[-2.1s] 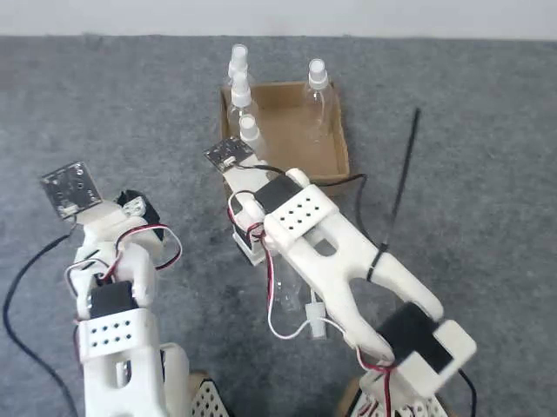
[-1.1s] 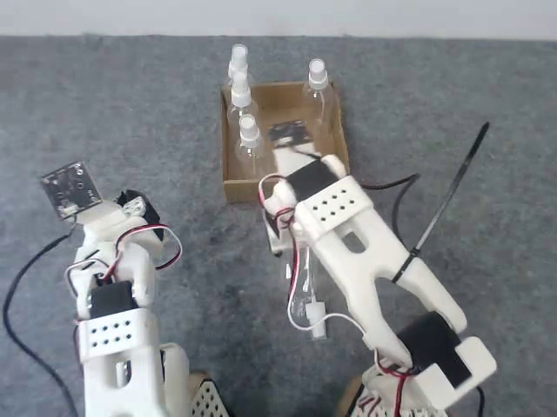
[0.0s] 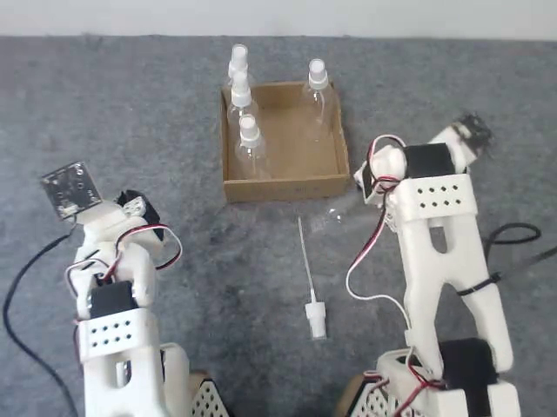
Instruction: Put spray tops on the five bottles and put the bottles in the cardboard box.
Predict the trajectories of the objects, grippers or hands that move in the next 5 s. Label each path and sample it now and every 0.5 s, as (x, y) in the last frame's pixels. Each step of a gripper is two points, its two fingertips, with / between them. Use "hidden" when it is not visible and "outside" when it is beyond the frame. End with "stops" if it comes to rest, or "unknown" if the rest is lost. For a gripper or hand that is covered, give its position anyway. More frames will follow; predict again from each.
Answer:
clear plastic bottle: (352, 211) (370, 227) (372, 237) (373, 241) (374, 244) (379, 247) stops
right gripper: (367, 190)/(380, 219) (389, 208)/(394, 242) (394, 218)/(402, 257) (394, 221)/(403, 264) (394, 221)/(404, 267) (396, 223)/(407, 279) (390, 227)/(421, 273) (381, 235)/(435, 257) (375, 239)/(435, 243) (376, 245)/(430, 228) (382, 252)/(426, 219)

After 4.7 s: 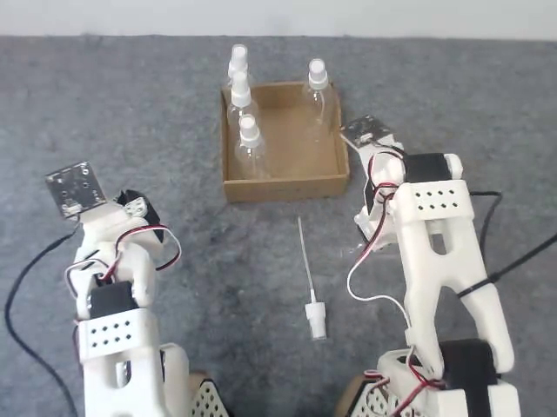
right gripper: (379, 249)/(428, 222) (384, 253)/(425, 217) (389, 256)/(428, 217) (390, 257)/(420, 214) (378, 261)/(393, 217) (372, 263)/(379, 222) (372, 265)/(378, 229) (378, 268)/(382, 233) (373, 266)/(380, 232) (368, 264)/(379, 230) (363, 253)/(382, 226)

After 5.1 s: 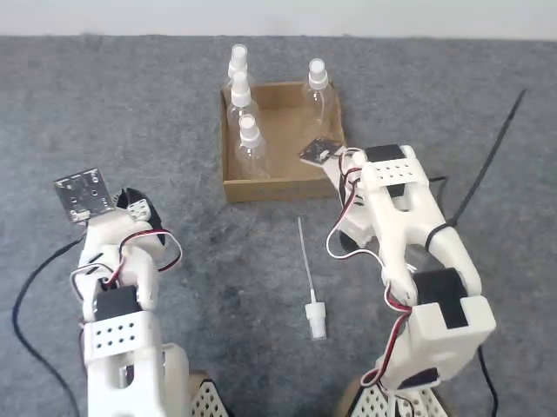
clear plastic bottle: (390, 245) (388, 245) (385, 245) (384, 245) (384, 245) (388, 244) (389, 243) (388, 242) (383, 240) (376, 239) (376, 240)

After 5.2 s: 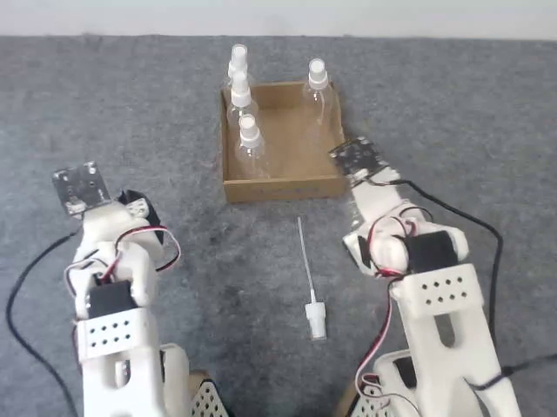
clear plastic bottle: (376, 240) (404, 231) (430, 226) (430, 226) (430, 226) (430, 226) (430, 226) (430, 227) (430, 227) (430, 228) (437, 228)
white spray top with tube: (312, 294) (312, 294) (312, 294) (312, 294) (312, 294) (310, 294) (301, 296) (294, 299) (288, 303) stops
left gripper: (122, 192)/(129, 190) (177, 193)/(184, 193) (225, 211)/(232, 214) (265, 230)/(278, 235) (282, 241)/(305, 244) (283, 241)/(304, 243) (272, 244)/(279, 245) (242, 250)/(250, 251) (213, 256)/(221, 258) (203, 247)/(214, 250) (206, 238)/(221, 247)
right gripper: (358, 242)/(389, 227) (386, 231)/(419, 222) (412, 222)/(447, 222) (412, 222)/(447, 222) (412, 222)/(447, 222) (412, 222)/(447, 222) (412, 223)/(447, 223) (411, 223)/(447, 223) (411, 224)/(447, 224) (411, 224)/(446, 224) (418, 224)/(454, 225)

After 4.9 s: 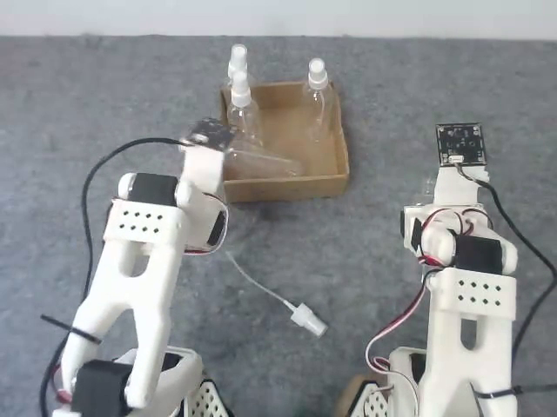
clear plastic bottle: (430, 228) (466, 230) (478, 231) (480, 231) (481, 233) (481, 233) (469, 229) (438, 221) (380, 207) (329, 196) (297, 200)
white spray top with tube: (286, 303) (286, 303) (286, 303) (286, 303) (286, 304) (279, 291) (253, 263) (216, 239) (183, 199) (171, 158) (173, 130)
left gripper: (198, 236)/(212, 241) (235, 243)/(256, 273) (278, 265)/(278, 307) (304, 286)/(299, 326) (314, 303)/(307, 333) (301, 292)/(301, 308) (271, 248)/(282, 260) (236, 207)/(251, 216) (187, 158)/(206, 161) (149, 128)/(175, 124) (143, 102)/(170, 93)
right gripper: (411, 224)/(446, 224) (449, 222)/(484, 229) (460, 221)/(495, 231) (462, 221)/(497, 231) (464, 222)/(499, 233) (464, 222)/(499, 233) (449, 216)/(487, 224) (413, 201)/(456, 204) (347, 197)/(391, 186) (294, 191)/(336, 170) (262, 198)/(300, 172)

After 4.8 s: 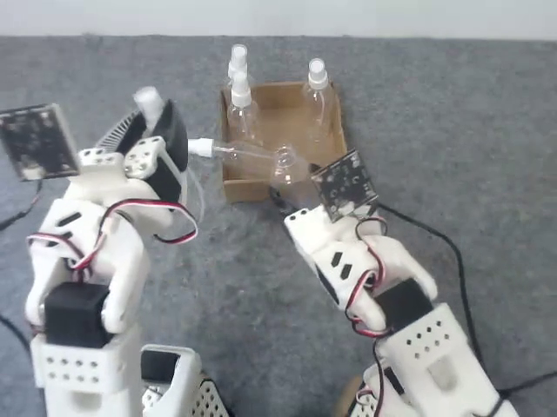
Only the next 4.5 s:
clear plastic bottle: (306, 192) (283, 213) (274, 222) (273, 222) (273, 224) (273, 225) (276, 224) (277, 223) (281, 220) (288, 216)
white spray top with tube: (171, 137) (177, 119) (188, 113) (203, 121) (225, 149) (243, 176) (250, 186) (252, 190) (256, 188) (263, 183)
left gripper: (142, 109)/(169, 101) (145, 91)/(173, 82) (154, 85)/(182, 76) (169, 92)/(198, 83) (199, 118)/(224, 112) (221, 148)/(245, 143) (225, 151)/(251, 150) (226, 150)/(244, 152) (232, 154)/(244, 155) (241, 162)/(254, 163)
right gripper: (271, 189)/(311, 164) (249, 211)/(285, 183) (239, 221)/(274, 191) (238, 221)/(273, 191) (239, 223)/(274, 194) (239, 226)/(274, 196) (242, 225)/(277, 195) (244, 224)/(278, 195) (249, 221)/(283, 192) (257, 216)/(292, 188)

